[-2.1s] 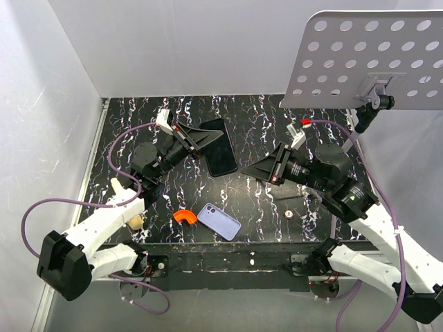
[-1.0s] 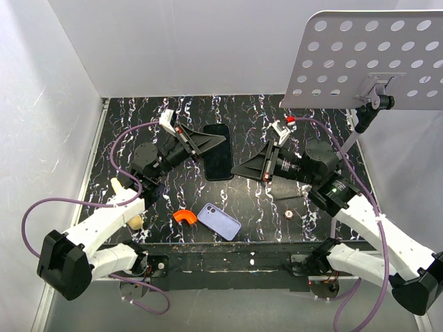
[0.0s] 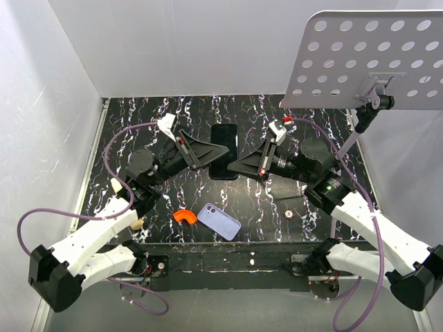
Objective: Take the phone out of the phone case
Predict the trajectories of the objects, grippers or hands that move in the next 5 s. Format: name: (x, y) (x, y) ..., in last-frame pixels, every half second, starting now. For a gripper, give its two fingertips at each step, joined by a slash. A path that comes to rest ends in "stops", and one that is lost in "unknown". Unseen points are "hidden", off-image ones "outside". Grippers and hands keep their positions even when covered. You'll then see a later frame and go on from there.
black smartphone: (224, 152) (233, 144) (233, 142) (233, 141) (232, 142) (233, 146) (236, 150) (238, 155) (237, 160) (236, 165) (238, 180)
black phone case: (224, 152) (233, 144) (233, 142) (233, 141) (232, 141) (231, 152) (231, 177) (231, 199) (233, 201) stops
robot's left gripper: (226, 151)/(227, 147) (209, 161)/(211, 167) (218, 165)/(218, 168) (218, 164)/(220, 165) (228, 147)/(230, 146) (210, 141)/(211, 140) (223, 186)/(224, 184) (228, 200)/(229, 198) (233, 207)/(240, 188) (199, 187)/(205, 171) (217, 158)/(218, 163)
robot's right gripper: (229, 165)/(229, 165) (238, 158)/(238, 158) (237, 157)/(237, 157) (237, 157)/(237, 157) (236, 156)/(236, 156) (235, 166)/(235, 166) (237, 168)/(237, 168) (243, 171)/(243, 171) (241, 174)/(241, 174) (242, 180)/(242, 180) (247, 195)/(247, 195)

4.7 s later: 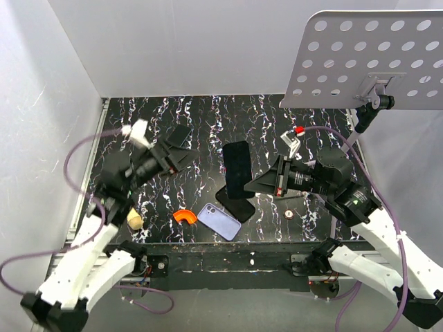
black smartphone: (238, 170) (238, 184) (239, 191) (239, 182) (239, 170) (238, 163) (217, 157) (197, 151) (195, 148) stops
robot's left gripper: (190, 157)/(202, 152) (218, 164)/(215, 171) (226, 173)/(221, 178) (230, 171)/(230, 175) (232, 168)/(232, 165) (236, 161)/(236, 160) (214, 136)/(216, 136) (197, 164)/(199, 165) (193, 143)/(194, 143) (197, 143)/(199, 143) (193, 145)/(198, 145)
robot's right gripper: (245, 186)/(245, 186) (248, 200)/(248, 200) (249, 206)/(249, 206) (249, 202)/(249, 202) (246, 185)/(246, 185) (243, 179)/(243, 179) (249, 187)/(259, 188) (258, 195)/(269, 196) (258, 195)/(269, 196) (256, 194)/(266, 196) (256, 192)/(265, 193)

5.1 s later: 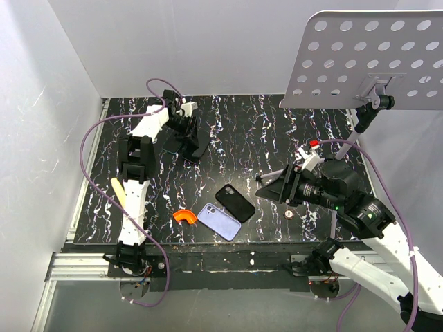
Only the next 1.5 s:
robot's left gripper: (192, 146)/(199, 145) (182, 133)/(197, 133) (193, 128)/(216, 136) unknown
robot's right gripper: (257, 192)/(265, 193) (255, 192)/(265, 193) (274, 191)/(291, 193) unknown

